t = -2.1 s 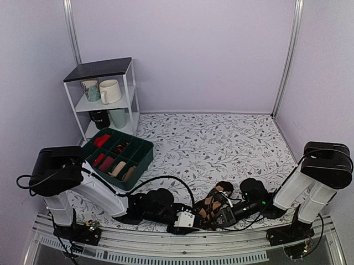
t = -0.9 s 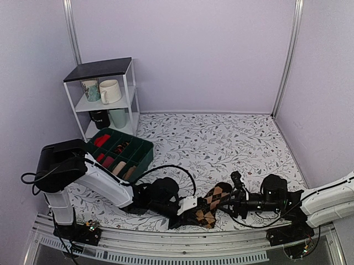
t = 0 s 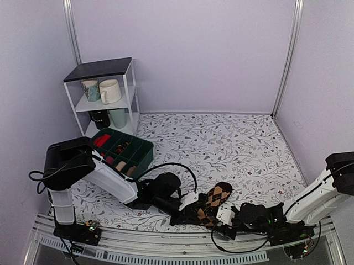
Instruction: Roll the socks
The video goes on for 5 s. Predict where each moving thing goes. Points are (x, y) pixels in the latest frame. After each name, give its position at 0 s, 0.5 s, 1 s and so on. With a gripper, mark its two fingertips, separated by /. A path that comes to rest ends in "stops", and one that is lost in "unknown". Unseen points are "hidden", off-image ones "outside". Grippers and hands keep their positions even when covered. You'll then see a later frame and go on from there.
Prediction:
brown argyle socks: (212, 205) (210, 205) (209, 207) (208, 208) (209, 208) (209, 208) (209, 208) (209, 208) (207, 209) (208, 211) (208, 212)
robot's left gripper: (199, 222)/(199, 223) (191, 216)/(191, 225) (195, 210)/(193, 227) (199, 214)/(196, 230) (196, 221)/(196, 224) (195, 223)/(194, 224) (196, 223)/(196, 224) (195, 223)/(195, 225) (187, 211)/(187, 221) (194, 213)/(193, 227) (194, 216)/(193, 229)
robot's right gripper: (206, 228)/(210, 217) (203, 224)/(204, 221) (210, 224)/(212, 222) (202, 224)/(203, 222) (202, 224)/(203, 223) (210, 215)/(214, 209) (208, 228)/(211, 215) (204, 227)/(205, 221) (204, 225)/(205, 223) (205, 228)/(206, 226) (205, 228)/(205, 227)

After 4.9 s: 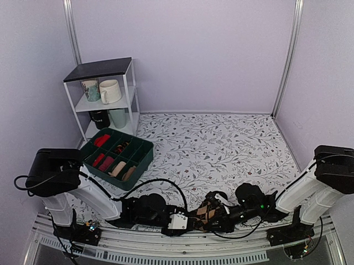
brown argyle socks: (208, 212) (209, 213) (209, 211) (210, 210) (211, 211) (212, 211) (214, 211) (214, 212) (214, 212) (216, 211) (218, 210)
robot's left gripper: (194, 216)/(192, 229) (196, 223)/(196, 225) (196, 221)/(196, 223) (198, 221)/(198, 223) (198, 217)/(198, 226) (198, 205)/(197, 219) (201, 213)/(198, 227) (202, 219)/(202, 221) stops
robot's right gripper: (205, 228)/(205, 227) (205, 229)/(206, 227) (214, 213)/(219, 206) (210, 227)/(214, 214) (207, 224)/(208, 221) (212, 222)/(213, 220) (209, 223)/(210, 221) (209, 223)/(210, 222) (213, 211)/(218, 204) (216, 223)/(222, 214) (220, 211)/(229, 203)

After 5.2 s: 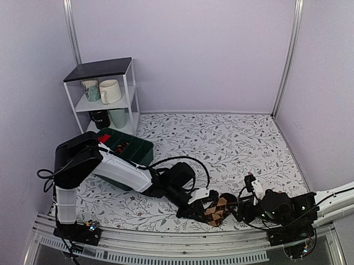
brown argyle socks: (218, 210) (218, 210) (213, 207) (201, 199) (195, 198) (197, 198) stops
robot's left gripper: (204, 218)/(204, 220) (204, 218)/(204, 220) (204, 218)/(203, 220) (189, 211)/(189, 212) (190, 210)/(190, 211) stops
robot's right gripper: (227, 205)/(238, 200) (234, 199)/(247, 199) (228, 200)/(229, 200) (199, 175)/(199, 175) (200, 179)/(204, 177) (204, 213)/(208, 203) (203, 216)/(206, 202) (198, 218)/(200, 204) (198, 210)/(200, 206) (203, 213)/(212, 194) (213, 188)/(229, 172)

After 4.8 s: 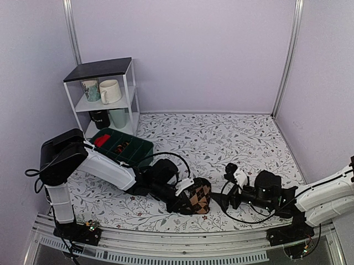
robot's left gripper: (192, 210)/(192, 211) (192, 210)/(192, 211) (192, 210)/(192, 211) (192, 210)/(192, 211) (192, 210)/(192, 211) (192, 210)/(192, 211) (188, 204)/(190, 210) (191, 196)/(190, 209) (197, 198)/(195, 212) (198, 203)/(197, 211) (200, 206)/(200, 207)
robot's right gripper: (210, 193)/(224, 176) (215, 199)/(226, 184) (216, 185)/(233, 171) (207, 211)/(216, 196) (197, 217)/(204, 200) (198, 211)/(200, 205) (202, 208)/(203, 207) (204, 207)/(205, 206) (203, 209)/(204, 208) (203, 209)/(204, 208) (213, 208)/(219, 201)

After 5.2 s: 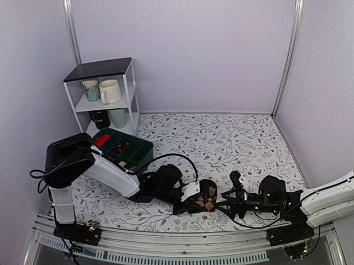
brown argyle socks: (204, 197) (201, 198) (201, 199) (202, 203) (203, 204) (203, 204) (203, 204) (204, 204) (204, 204) (205, 206) (206, 208)
robot's left gripper: (200, 207)/(200, 209) (197, 210)/(197, 211) (196, 212)/(196, 213) (186, 200)/(187, 212) (193, 203)/(191, 219) (197, 203)/(194, 219) (193, 192)/(191, 216) (197, 202)/(192, 223) (199, 206)/(198, 216) (199, 212)/(199, 213) (199, 213)/(199, 214)
robot's right gripper: (215, 206)/(221, 196) (204, 220)/(211, 203) (201, 216)/(204, 209) (203, 214)/(205, 212) (205, 215)/(206, 213) (204, 215)/(206, 213) (204, 215)/(205, 214) (204, 216)/(205, 214) (204, 216)/(205, 214) (204, 217)/(210, 210) (209, 216)/(216, 204)

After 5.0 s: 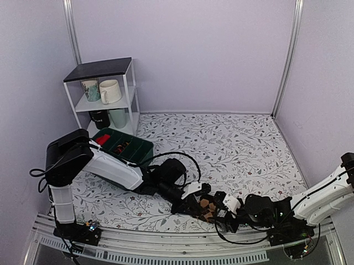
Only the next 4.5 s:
robot's left gripper: (199, 213)/(199, 214) (199, 213)/(199, 214) (199, 212)/(199, 214) (189, 200)/(188, 212) (192, 202)/(189, 216) (197, 201)/(195, 215) (201, 203)/(198, 216) (202, 210)/(202, 211) (206, 213)/(206, 215) (206, 214)/(206, 215)
robot's right gripper: (208, 218)/(215, 206) (207, 221)/(214, 208) (207, 217)/(208, 215) (209, 216)/(210, 214) (206, 217)/(208, 215) (206, 217)/(207, 215) (206, 217)/(208, 215) (207, 216)/(209, 214) (214, 206)/(221, 198) (212, 215)/(217, 204)

